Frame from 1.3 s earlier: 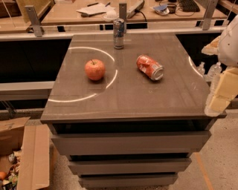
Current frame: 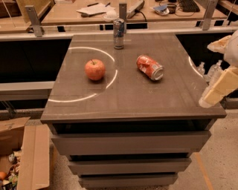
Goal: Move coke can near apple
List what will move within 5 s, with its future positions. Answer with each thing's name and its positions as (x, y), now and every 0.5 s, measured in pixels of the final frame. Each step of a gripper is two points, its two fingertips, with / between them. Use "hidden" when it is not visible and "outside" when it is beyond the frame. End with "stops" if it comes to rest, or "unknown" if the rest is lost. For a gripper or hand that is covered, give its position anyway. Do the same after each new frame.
red coke can: (150, 68) (150, 68) (150, 68) (150, 68) (150, 68) (150, 68) (150, 68) (150, 68) (146, 67) (140, 65) (134, 63)
robot gripper: (202, 104)/(209, 47) (188, 93)/(204, 48) (173, 82)/(196, 49) (167, 78)/(191, 48) (161, 78)/(187, 50) (156, 79)/(183, 53) (150, 81)/(174, 55) (144, 81)/(164, 59) (141, 78)/(156, 61) (138, 75)/(151, 62) (133, 73)/(145, 60)

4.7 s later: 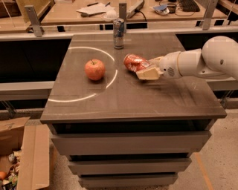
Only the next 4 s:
red coke can: (138, 65) (131, 63) (124, 65) (120, 67) (118, 69) (116, 70) stops
red apple: (95, 70) (95, 70) (95, 70) (94, 70) (93, 71) (91, 72) stops
robot gripper: (137, 74)/(149, 62) (130, 73)/(142, 60) (124, 75)/(135, 62) (120, 77)/(131, 63) (119, 81)/(130, 64) (118, 85)/(130, 65) (120, 89)/(136, 60) (127, 88)/(144, 60) (138, 85)/(158, 58)

